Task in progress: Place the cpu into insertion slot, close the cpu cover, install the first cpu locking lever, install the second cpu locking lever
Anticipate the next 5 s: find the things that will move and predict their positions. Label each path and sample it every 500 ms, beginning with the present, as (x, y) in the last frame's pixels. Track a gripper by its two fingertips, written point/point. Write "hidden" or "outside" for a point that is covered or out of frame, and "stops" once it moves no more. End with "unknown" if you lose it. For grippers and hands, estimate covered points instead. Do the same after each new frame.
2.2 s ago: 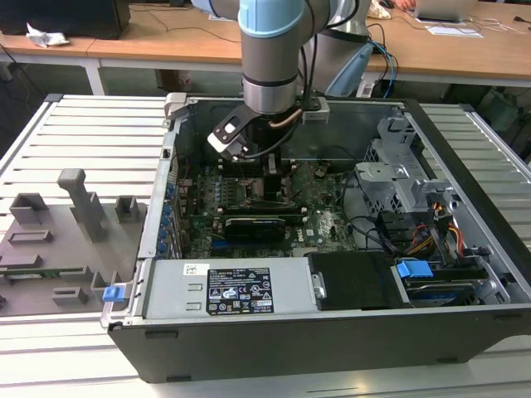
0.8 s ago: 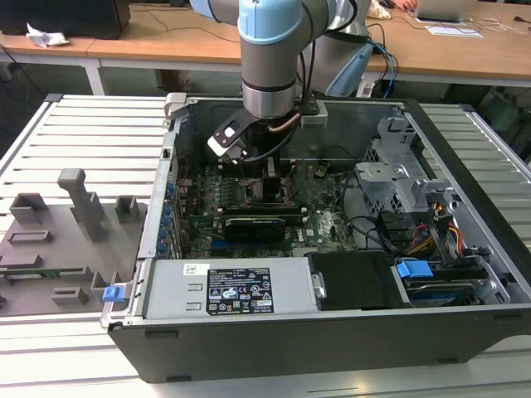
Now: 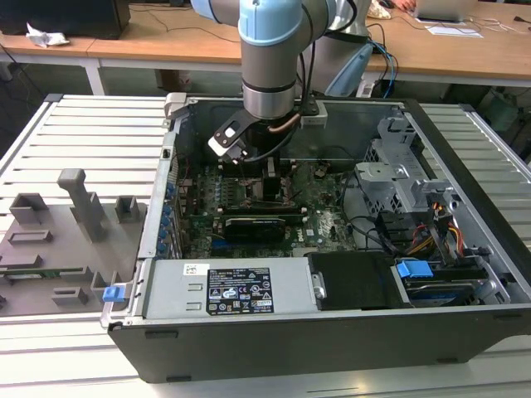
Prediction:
gripper: (270, 201)/(268, 185) (270, 202)/(268, 185) (270, 203)/(268, 184) (270, 202)/(268, 183) (270, 198)/(268, 181) (270, 193)/(269, 184) (269, 188)/(269, 187) (269, 187)/(269, 187) (269, 186)/(269, 186) (270, 184)/(270, 184) (270, 181)/(270, 181)

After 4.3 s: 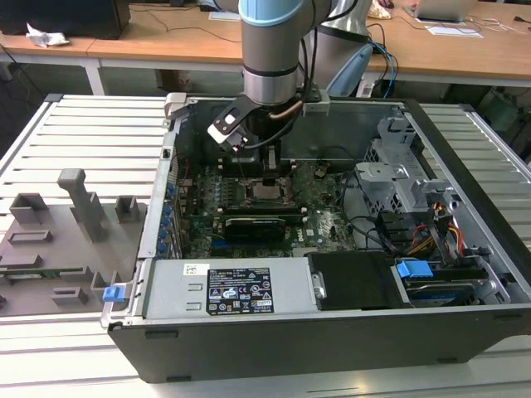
gripper: (270, 185)/(270, 185) (270, 182)/(270, 181) (270, 178)/(270, 178) (270, 177)/(270, 177) (270, 176)/(270, 176) (271, 175)/(271, 174) (271, 172)/(271, 171) (271, 169)/(271, 169) (271, 167)/(271, 166) (272, 164)/(271, 164) (272, 160)/(272, 160)

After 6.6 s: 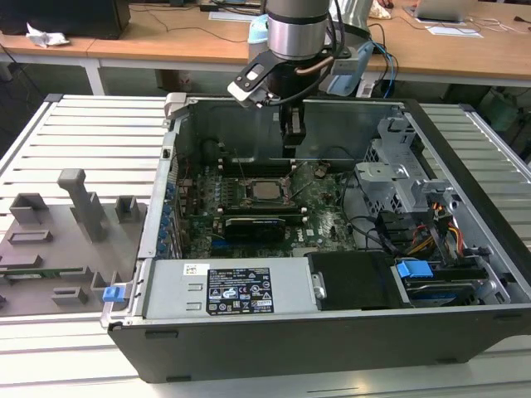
gripper: (289, 157)/(289, 157) (294, 158)/(294, 158) (294, 164)/(294, 164) (297, 165)/(297, 164) (300, 165)/(300, 165) (305, 167)/(305, 167) (309, 167)/(309, 167) (312, 167)/(312, 167) stops

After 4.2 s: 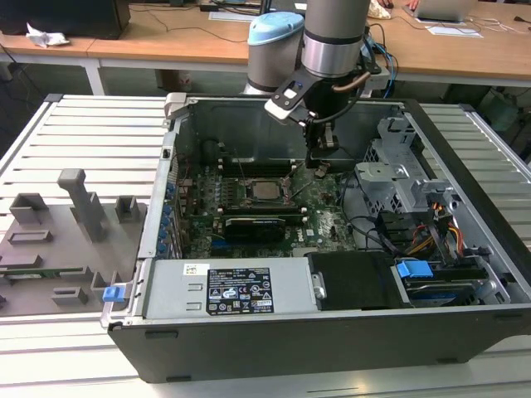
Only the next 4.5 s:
gripper: (313, 167)/(313, 167) (314, 168)/(314, 167) (316, 168)/(316, 168) (321, 169)/(321, 169) (321, 174)/(321, 174) (318, 175)/(317, 175) (316, 175)/(316, 175) (316, 175)/(316, 175) (313, 175)/(313, 175) (309, 175)/(309, 175)

